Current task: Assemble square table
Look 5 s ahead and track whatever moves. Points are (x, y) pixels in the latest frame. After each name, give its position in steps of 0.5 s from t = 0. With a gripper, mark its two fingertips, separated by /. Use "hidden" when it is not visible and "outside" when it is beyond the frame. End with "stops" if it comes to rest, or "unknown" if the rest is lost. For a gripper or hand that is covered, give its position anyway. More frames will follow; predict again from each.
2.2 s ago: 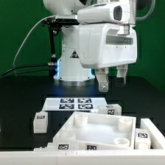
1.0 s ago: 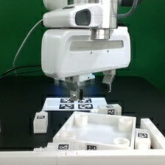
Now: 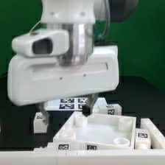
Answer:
white table leg: (60, 151) (60, 151) (60, 151) (60, 151) (60, 151) (59, 151) (53, 151) (42, 150) (31, 149) stops
gripper: (50, 124)/(82, 117) (36, 135)/(69, 128) (32, 141)/(67, 136) (31, 142)/(66, 137) (25, 145)/(60, 140) (26, 149)/(61, 145) (20, 149)/(54, 145) outside/(35, 145) outside/(32, 142) outside/(31, 141) outside/(32, 144)

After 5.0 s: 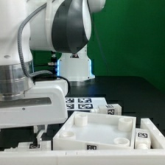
white square tabletop: (97, 134) (97, 134) (97, 134) (97, 134) (97, 134) (97, 134) (97, 134) (97, 134) (98, 134) (93, 134) (86, 134)
white table leg: (30, 150) (25, 147) (26, 143) stops
white table leg: (143, 140) (143, 140) (143, 140) (143, 140) (143, 140) (143, 140) (143, 140) (143, 140) (145, 140) stops
gripper: outside/(32, 144) outside/(26, 143) outside/(27, 134) (3, 131)/(36, 130) (27, 125)/(60, 123) (38, 122)/(69, 121) (45, 123)/(75, 123) (52, 130)/(81, 131) (61, 131)/(71, 131) (59, 132)/(61, 132) (48, 133)/(50, 133)

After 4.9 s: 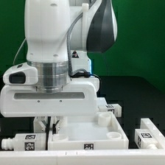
white table leg: (146, 141) (146, 141) (146, 141) (146, 141) (146, 141) (146, 141) (146, 141) (146, 141) (143, 139) (138, 137) (139, 137)
gripper: (49, 133)/(51, 133) (48, 132)/(51, 132) (59, 117)/(89, 117) (71, 118)/(102, 120) (101, 115)/(127, 124) (109, 115)/(133, 126) (115, 116)/(139, 128) (120, 120)/(143, 132) (117, 120)/(140, 130) (112, 117)/(135, 127) (114, 119)/(138, 128)

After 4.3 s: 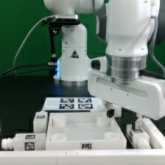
white square tabletop: (84, 134) (85, 134) (85, 134) (86, 134) (87, 132) (88, 130) (90, 131) stops
white table leg: (138, 137) (139, 137) (139, 138) (139, 138) (141, 137) (143, 137) stops
white table leg: (41, 122) (41, 122) (41, 122) (41, 122) (38, 122) (36, 122) stops
gripper: (112, 117)/(134, 127) (113, 117)/(137, 126) (115, 120)/(139, 129) (116, 121)/(139, 129) (111, 113)/(132, 120) (115, 121)/(139, 129) (123, 126)/(148, 134) (125, 122)/(152, 130) (134, 121)/(160, 129) (128, 122)/(147, 130) (130, 125)/(149, 132)

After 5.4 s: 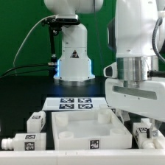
white square tabletop: (90, 131) (84, 131) (81, 130) (81, 130) (81, 131) (80, 131) (80, 131) (79, 131) (78, 131) (74, 131) (71, 131)
white table leg: (26, 143) (26, 143) (26, 143) (26, 143) (26, 143) (26, 143) (26, 143) (26, 143) (24, 143) (20, 143) (18, 144)
white table leg: (143, 137) (136, 135) (129, 131) (130, 132) (131, 133) (132, 133) (132, 133) (131, 134) (131, 134) (128, 132) (126, 129)
white table leg: (36, 122) (35, 122) (33, 122) (33, 122) (33, 122) (32, 122) (32, 122) (32, 122) (31, 122) (28, 123) (25, 123)
gripper: (130, 129)/(150, 136) (122, 127)/(141, 133) (117, 124)/(134, 127) (123, 119)/(141, 122) (118, 121)/(134, 125) (124, 121)/(140, 125) (121, 122)/(141, 126) (119, 125)/(139, 129) (117, 127)/(137, 131) (108, 127)/(126, 131) (107, 122)/(124, 124)

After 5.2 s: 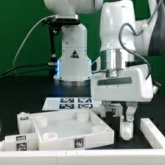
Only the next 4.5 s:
white table leg: (126, 128) (126, 128) (128, 129) (128, 127) (127, 126) (126, 120) (124, 113) (128, 111) (105, 95) (81, 96)
gripper: (110, 118)/(127, 120) (120, 116)/(140, 119) (116, 118)/(138, 120) (114, 126)/(136, 129) (114, 127)/(136, 131) (119, 128)/(131, 130) (119, 114)/(128, 115) (122, 113)/(131, 114) (100, 96)/(107, 97) (81, 96)/(86, 97)

